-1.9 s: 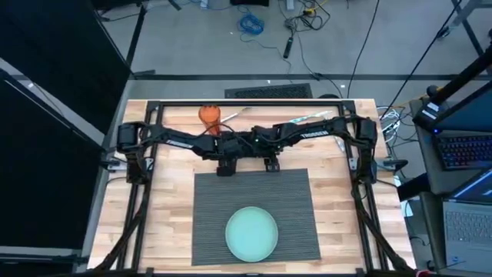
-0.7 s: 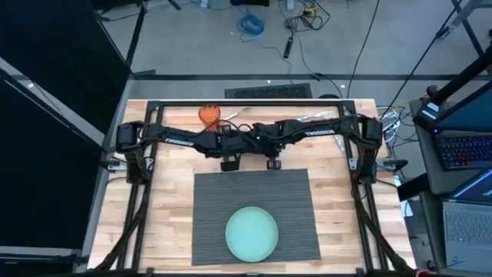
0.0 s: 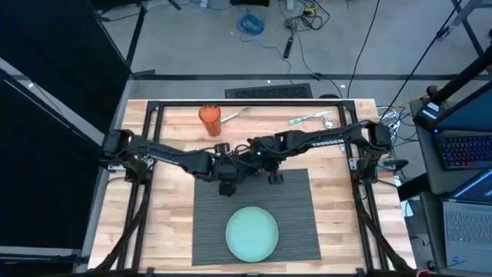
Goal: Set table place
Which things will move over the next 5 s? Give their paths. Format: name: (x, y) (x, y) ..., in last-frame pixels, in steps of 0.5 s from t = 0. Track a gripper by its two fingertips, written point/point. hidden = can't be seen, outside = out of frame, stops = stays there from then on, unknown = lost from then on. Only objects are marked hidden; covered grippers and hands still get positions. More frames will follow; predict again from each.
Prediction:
black cloth napkin: (241, 165) (231, 182) (225, 186) (216, 194) (210, 210) (212, 220) (214, 226) (213, 235) (213, 233) stops
left gripper: (233, 163)/(233, 166) (221, 182)/(222, 185) (213, 184)/(214, 187) (203, 193)/(204, 196) (201, 212)/(203, 215) (209, 223)/(211, 225) (216, 218)/(218, 220) (220, 208)/(222, 209) (219, 206)/(221, 207) (218, 204)/(221, 205) (217, 202)/(220, 202)
right gripper: (256, 159)/(257, 162) (248, 168)/(249, 172) (247, 162)/(249, 173) (250, 147)/(252, 161) (252, 137)/(255, 150) (254, 135)/(258, 148) (259, 132)/(263, 144) (265, 127)/(268, 138) stops

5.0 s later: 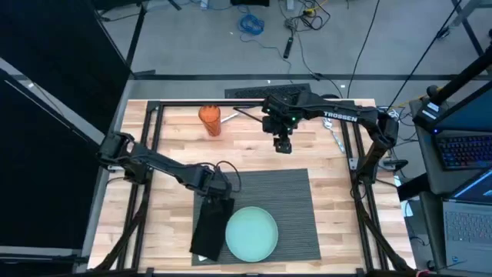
black cloth napkin: (212, 229) (210, 225) (208, 222) (206, 219) (206, 220) (206, 219) (205, 216) stops
left gripper: (217, 202)/(220, 202) (215, 200)/(218, 200) (213, 198)/(216, 199) (208, 195)/(211, 196) (207, 195)/(210, 196) (206, 193)/(210, 194) (205, 191)/(209, 192) (205, 189)/(209, 190) (201, 191)/(209, 191) (198, 195)/(210, 193) (190, 194)/(205, 190)
right gripper: (266, 128)/(268, 139) (266, 128)/(268, 139) (265, 128)/(268, 139) (265, 128)/(268, 139) (266, 128)/(268, 139) (266, 127)/(269, 139) (267, 126)/(269, 138) (267, 125)/(270, 136) (271, 121)/(274, 133) (276, 116)/(278, 128) (285, 109)/(287, 121)

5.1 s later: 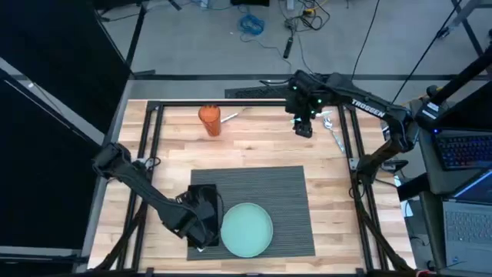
orange cup: (211, 120) (211, 120) (211, 120) (211, 120) (211, 120) (211, 120) (209, 123) (206, 127) (204, 132) stops
left gripper: (188, 193)/(203, 189) (179, 158)/(191, 161) (206, 122)/(213, 133) (233, 108)/(239, 119) (229, 86)/(236, 96) (219, 79)/(226, 89) (216, 87)/(224, 97) (218, 102)/(226, 112) (225, 107)/(233, 117) (226, 107)/(234, 117) (223, 110)/(230, 119)
right gripper: (288, 107)/(290, 119) (288, 107)/(288, 119) (269, 109)/(266, 121) (265, 108)/(261, 120) (274, 97)/(268, 108) (276, 95)/(270, 106) (276, 96)/(270, 107) (275, 97)/(270, 108) stops

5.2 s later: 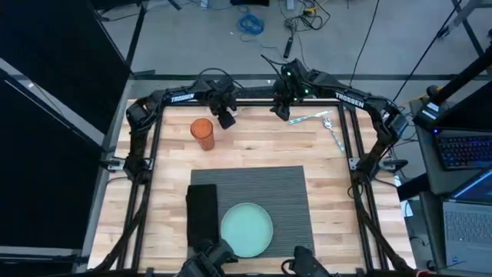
fork with teal handle: (233, 115) (233, 115) (233, 115) (239, 107) (246, 95) (227, 88) (198, 103) (170, 111) (218, 135) (207, 181) (209, 200)
left gripper: (221, 112)/(229, 120) (222, 118)/(226, 122) (223, 118)/(225, 121) (228, 111)/(230, 113) (234, 102)/(236, 104) (215, 96)/(217, 98) (184, 117)/(187, 119) (170, 137)/(171, 139) (214, 158)/(214, 160) (201, 205)/(201, 208) (210, 223)/(210, 225)
right gripper: (274, 100)/(269, 111) (274, 102)/(269, 112) (274, 102)/(269, 112) (274, 102)/(269, 112) (274, 102)/(269, 112) (275, 102)/(270, 113) (270, 114)/(265, 125) (286, 119)/(282, 131) (300, 133)/(296, 142) (292, 134)/(289, 143) (291, 138)/(289, 148)

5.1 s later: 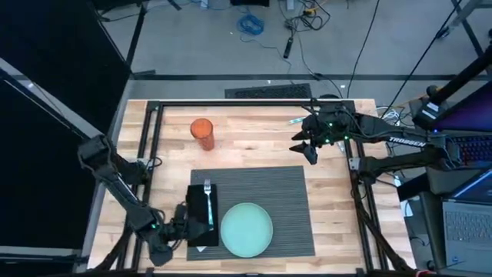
fork with teal handle: (209, 204) (202, 197) (205, 205) (207, 208) (208, 210) (208, 216) stops
left gripper: (211, 226)/(211, 229) (204, 219)/(204, 221) (204, 227)/(204, 229) (205, 229)/(205, 232) (204, 231)/(204, 235) (200, 232)/(198, 241) (197, 215)/(198, 224) (200, 214)/(207, 218) (203, 213)/(215, 213) (204, 214)/(214, 215) (204, 215)/(213, 217)

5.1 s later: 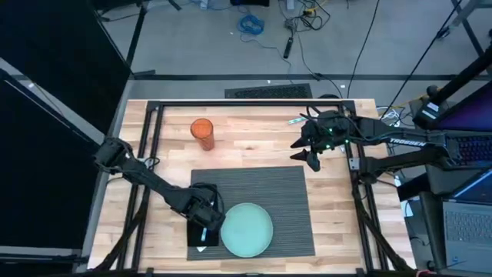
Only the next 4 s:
left gripper: (204, 215)/(213, 217) (206, 215)/(209, 217) (198, 215)/(201, 216) (198, 214)/(201, 215) (199, 213)/(202, 214) (199, 212)/(206, 213) (197, 207)/(209, 209) (194, 190)/(209, 194) (192, 178)/(209, 184)
right gripper: (290, 147)/(290, 158) (290, 147)/(290, 158) (291, 149)/(291, 159) (292, 149)/(292, 160) (292, 149)/(292, 160) (292, 149)/(292, 160) (292, 149)/(292, 160) (286, 144)/(286, 155) (281, 140)/(281, 152)

